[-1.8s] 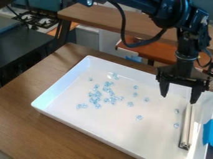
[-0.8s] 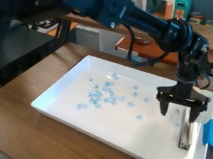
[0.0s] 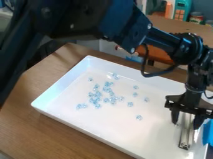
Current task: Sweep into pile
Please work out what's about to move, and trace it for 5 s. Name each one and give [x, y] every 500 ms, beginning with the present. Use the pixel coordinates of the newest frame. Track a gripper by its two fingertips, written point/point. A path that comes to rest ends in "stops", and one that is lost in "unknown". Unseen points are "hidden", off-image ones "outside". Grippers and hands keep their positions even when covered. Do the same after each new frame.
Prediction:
silver metal bar: [187, 126] [186, 126] [167, 117] [150, 109] [124, 103] [89, 100] [71, 97] [78, 93] [102, 93] [125, 93] [128, 90]
light blue beads: [109, 96] [109, 96] [108, 95] [106, 95] [101, 94] [85, 93] [73, 91] [71, 91] [71, 91] [71, 91] [73, 90]
black robot gripper: [175, 124]/[196, 129] [178, 125]/[193, 128] [161, 115]/[174, 119] [143, 107]/[155, 110] [119, 100]/[129, 103] [85, 96]/[95, 99] [66, 93]/[76, 97] [73, 89]/[83, 93] [96, 90]/[106, 93] [119, 91]/[129, 94] [123, 88]/[133, 91]

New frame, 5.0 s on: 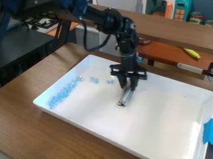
silver metal bar: [128, 90] [110, 85] [97, 82] [87, 89] [78, 91] [77, 89] [86, 91] [84, 99] [68, 105] [64, 109] [103, 110]
light blue beads: [73, 90] [70, 90] [68, 90] [61, 100] [58, 102] [57, 103] stops
white plastic tray: [130, 108] [130, 108] [129, 108] [124, 113] stops
black robot gripper: [123, 88]/[133, 91] [104, 83]/[114, 84] [91, 81]/[101, 80] [81, 90]/[91, 88] [72, 90]/[83, 90] [71, 87]/[82, 88] [80, 89]/[92, 90] [78, 97]/[89, 99] [64, 101]/[74, 104] [61, 105]/[70, 109] [98, 106]/[110, 110]

